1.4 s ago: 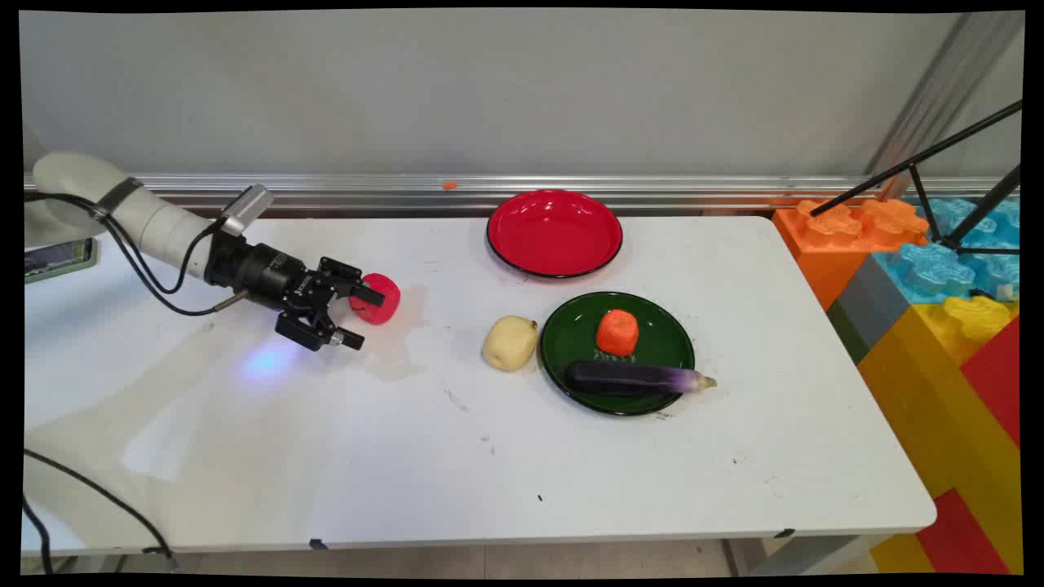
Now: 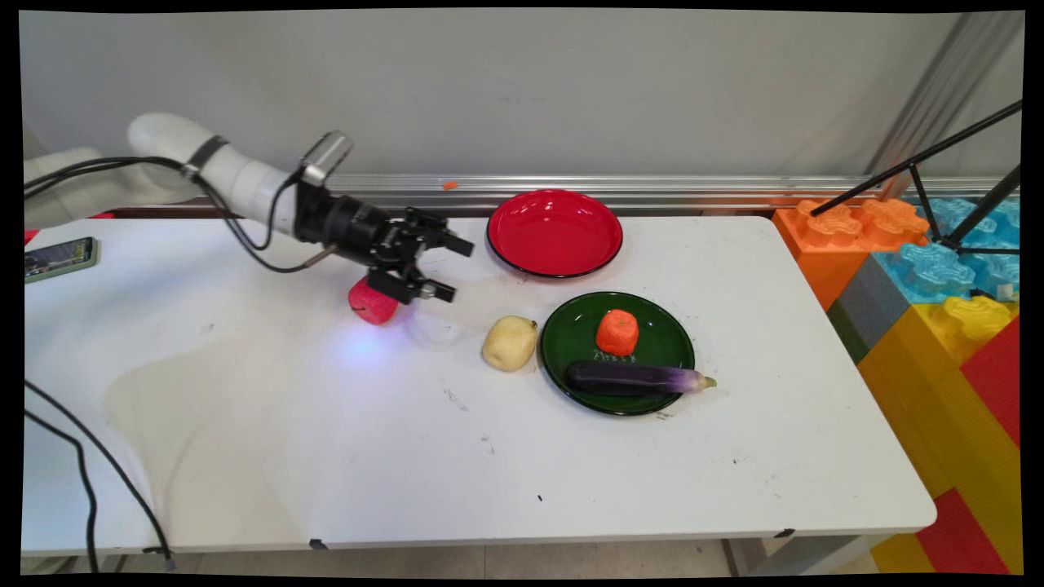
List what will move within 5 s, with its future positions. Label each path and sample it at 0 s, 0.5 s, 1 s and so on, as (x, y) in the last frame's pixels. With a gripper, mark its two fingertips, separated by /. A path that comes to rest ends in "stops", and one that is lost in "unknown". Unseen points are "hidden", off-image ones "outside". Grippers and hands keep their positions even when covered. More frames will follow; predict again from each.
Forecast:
black two-finger gripper: (471, 249)/(452, 295) (517, 254)/(502, 298) (558, 258)/(546, 300) (581, 270)/(569, 309) (596, 284)/(581, 324) (603, 293)/(589, 332) (611, 301)/(598, 339) (618, 304)/(607, 342) (625, 308)/(617, 342) (630, 311)/(625, 342) (622, 304)/(618, 334)

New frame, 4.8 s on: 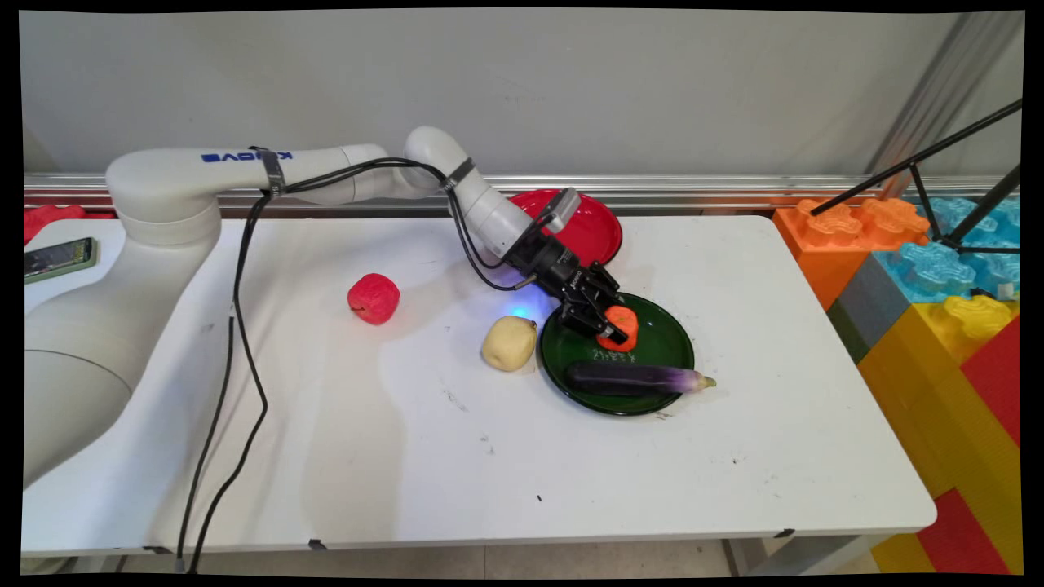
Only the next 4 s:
orange carrot piece: (617, 328) (599, 311) (582, 295) (540, 282) (492, 290) (449, 316) (430, 342) (425, 362) (424, 372)
black two-finger gripper: (630, 311)/(625, 341) (611, 293)/(608, 323) (592, 276)/(590, 305) (548, 263)/(546, 292) (500, 269)/(496, 300) (459, 297)/(452, 328) (442, 322)/(434, 353) (438, 341)/(428, 373) (440, 347)/(426, 382)

